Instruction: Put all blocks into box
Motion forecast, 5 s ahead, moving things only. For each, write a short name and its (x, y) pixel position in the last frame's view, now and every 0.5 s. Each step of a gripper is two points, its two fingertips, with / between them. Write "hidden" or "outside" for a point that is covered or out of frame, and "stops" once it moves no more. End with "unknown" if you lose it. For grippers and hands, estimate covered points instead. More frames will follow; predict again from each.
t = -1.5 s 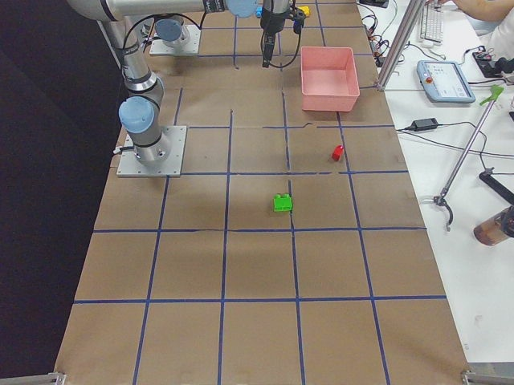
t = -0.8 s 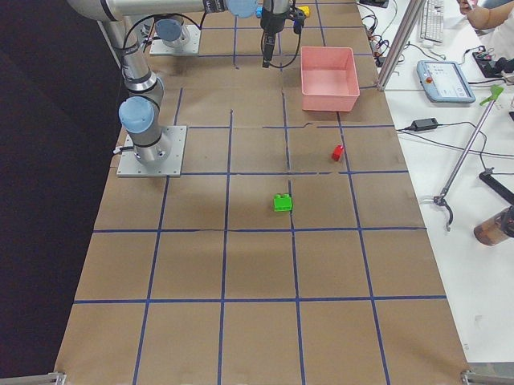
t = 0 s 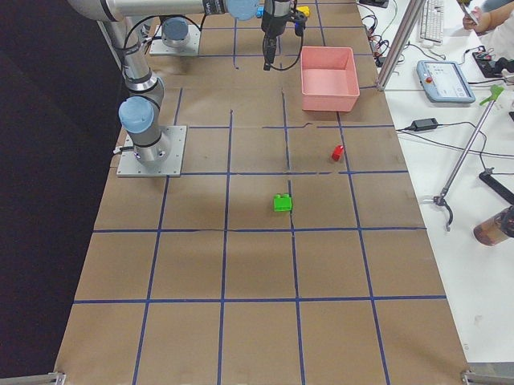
green block: (283, 203) (283, 203) (283, 203) (283, 203) (283, 203) (283, 203) (283, 203) (283, 203) (283, 203) (285, 202) (293, 199)
blue block: (263, 12) (263, 12) (263, 12) (263, 12) (264, 11) (265, 10) (267, 9) (281, 12) (295, 16) (308, 26) (320, 47)
robot's left gripper: outside outside outside (267, 3)/(268, 10) (266, 10)/(267, 18) (266, 13)/(266, 18) (269, 11)/(269, 16) (289, 7)/(286, 13) (305, 13)/(299, 18) (319, 30)/(311, 35) (337, 53)/(328, 58)
robot's right gripper: (267, 55)/(266, 71) (272, 70)/(274, 88) (282, 114)/(287, 136) (284, 156)/(289, 180) (286, 180)/(288, 202) (278, 186)/(279, 207) (279, 192)/(280, 212) (279, 193)/(280, 213) (279, 194)/(280, 213) (283, 196)/(284, 209) (285, 195)/(286, 209)

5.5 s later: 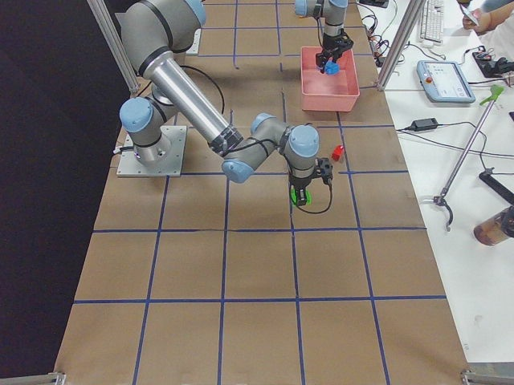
green block: (300, 197) (311, 157) (322, 118) (321, 80) (317, 76) (315, 89) (314, 93) hidden hidden hidden hidden
blue block: (331, 68) (327, 74) (323, 79) (322, 81) (322, 81) (322, 81) (322, 81) (322, 81) (322, 81) hidden hidden
yellow block: hidden hidden (303, 11) hidden hidden (303, 11) hidden hidden (302, 10) (307, 5) (317, 24)
robot's left gripper: (334, 67)/(324, 72) (332, 51)/(322, 57) (325, 14)/(316, 23) outside/(304, 2) outside/(302, 0) (302, 1)/(303, 9) (306, 7)/(308, 14) (305, 13)/(307, 21) (305, 11)/(306, 17) (309, 7)/(309, 12) (322, 17)/(320, 22)
robot's right gripper: (297, 190)/(299, 204) (315, 157)/(317, 171) (323, 109)/(325, 121) (317, 68)/(318, 78) (316, 67)/(317, 76) (323, 71)/(325, 81) (328, 63)/(330, 77) (334, 81)/(340, 97) (331, 106)/(344, 121) (329, 130)/(345, 144) (327, 143)/(343, 156)

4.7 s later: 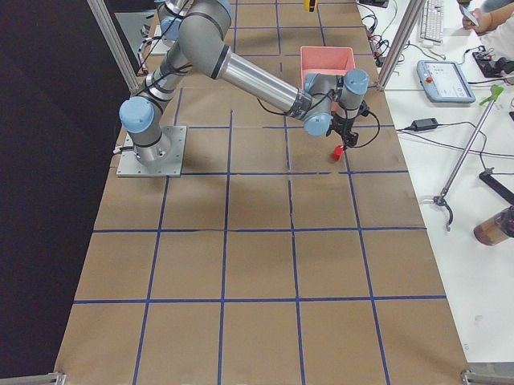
red block: (337, 152) (337, 152) (336, 151) (334, 135) (330, 112) (327, 89) (329, 83) (333, 86) (337, 90) stops
yellow block: (309, 4) (321, 34) (333, 65) (337, 75) stops
robot's left gripper: (313, 8)/(312, 13) (327, 24)/(323, 29) (330, 53)/(330, 53) (325, 46)/(320, 50) (306, 14)/(297, 22) outside outside outside stops
robot's right gripper: (329, 136)/(344, 149) (327, 145)/(342, 158) (331, 150)/(339, 158) (343, 145)/(349, 149) (340, 120)/(344, 126) (326, 84)/(327, 90) (317, 78)/(317, 83) (319, 75)/(320, 86) (315, 65)/(316, 79) (296, 65)/(297, 80) (271, 57)/(271, 73)

